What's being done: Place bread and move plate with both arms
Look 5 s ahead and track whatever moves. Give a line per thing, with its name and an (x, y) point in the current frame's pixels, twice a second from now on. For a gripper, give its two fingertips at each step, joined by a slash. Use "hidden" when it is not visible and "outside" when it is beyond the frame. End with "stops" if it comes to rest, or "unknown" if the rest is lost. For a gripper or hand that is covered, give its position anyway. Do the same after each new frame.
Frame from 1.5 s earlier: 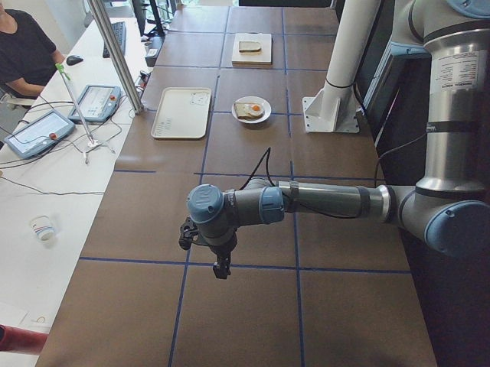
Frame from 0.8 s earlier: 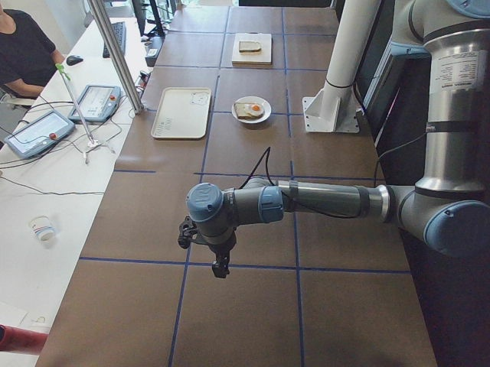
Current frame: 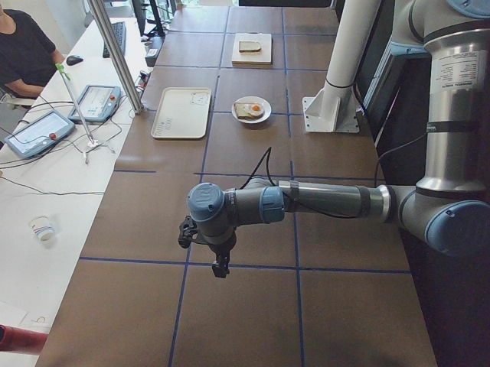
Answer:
robot's right gripper: (248, 5)/(249, 0) (243, 4)/outside (241, 7)/(242, 2) (245, 14)/(247, 9) (247, 29)/(248, 24) (249, 42)/(250, 36) (248, 47)/(249, 40) (249, 48)/(250, 42) (249, 50)/(250, 44) stops

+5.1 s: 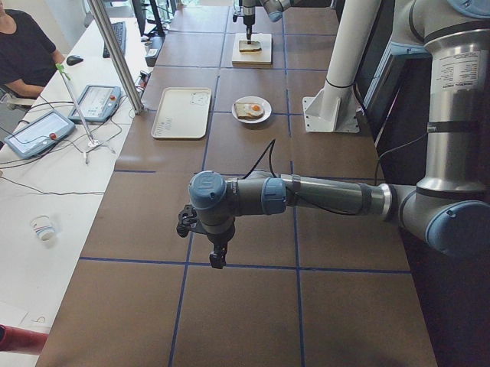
plain bread slice: (250, 46) (244, 45) (239, 44) (240, 57) (243, 74) (246, 92) (247, 101) (247, 106) stops
robot's left gripper: (223, 264)/(231, 236) (222, 262)/(230, 235) (222, 261)/(230, 234) (222, 261)/(230, 234) (222, 261)/(229, 234) (223, 263)/(229, 236) (222, 263)/(228, 236) (221, 262)/(228, 235) (221, 262)/(227, 235) (216, 254)/(222, 227) (206, 216)/(211, 191)
robot's right gripper: (249, 49)/(249, 48) (249, 47)/(249, 47) (242, 43)/(242, 43) (229, 46)/(229, 46) (233, 69)/(233, 69) (244, 91)/(244, 92) (246, 100)/(247, 100) (246, 104)/(246, 104) (247, 104)/(248, 104) (241, 94)/(243, 94) (220, 75)/(224, 74)

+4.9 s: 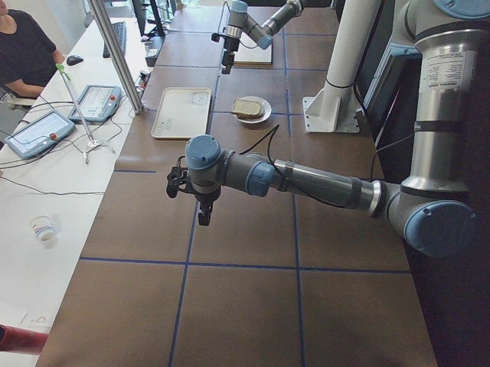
robot's left gripper: (207, 223)/(212, 198) (207, 185)/(209, 162) (211, 159)/(209, 137) (222, 143)/(218, 125) (239, 131)/(237, 120) (249, 127)/(247, 119) stops
robot's right gripper: (224, 78)/(228, 78) (209, 60)/(211, 56) (210, 46)/(208, 38) (212, 37)/(211, 31) (214, 35)/(212, 29) stops

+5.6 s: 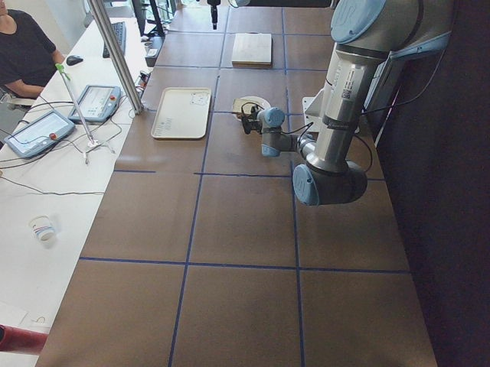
plain bread slice: (247, 107) (246, 106) (245, 104) (237, 99) (220, 89) (193, 91) (179, 98) (173, 105) stops
white round plate: (251, 109) (251, 108) (251, 106) (244, 100) (228, 89) (200, 91) (186, 99) (179, 107) stops
toast with fried egg: (249, 110) (248, 110) (248, 108) (240, 102) (223, 92) (196, 95) (182, 102) (176, 109) stops
robot's left gripper: (254, 126)/(252, 119) (254, 124)/(253, 117) (254, 119)/(254, 118) (254, 108)/(254, 107) (238, 99)/(237, 98) (208, 98)/(208, 98) (194, 110)/(194, 109) (191, 112)/(191, 112) (194, 117)/(189, 109) (202, 122)/(195, 106) (201, 145)/(199, 129)
robot's right gripper: (215, 34)/(214, 28) (215, 34)/(214, 28) (215, 33)/(214, 28) (215, 32)/(214, 26) (216, 28)/(215, 23) (220, 21)/(219, 15) (225, 14)/(224, 8) (225, 11)/(223, 5) (227, 11)/(225, 6) (229, 13)/(227, 7) (238, 15)/(236, 9)

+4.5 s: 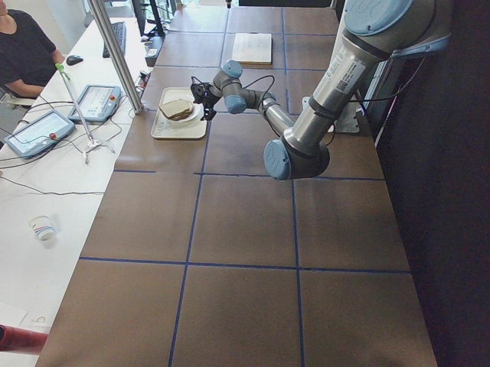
robot's left gripper: (202, 122)/(195, 106) (201, 144)/(199, 129) (183, 186)/(188, 168) (171, 236)/(181, 212) (201, 270)/(209, 243) (215, 270)/(221, 242) (219, 272)/(225, 244) (222, 276)/(228, 248) stops
robot's right gripper: (229, 13)/(227, 7) (238, 15)/(236, 9) (243, 12)/(242, 7) (245, 10)/(245, 6) (245, 9)/(245, 5) (245, 9)/(246, 5) (246, 9)/(247, 5) stops

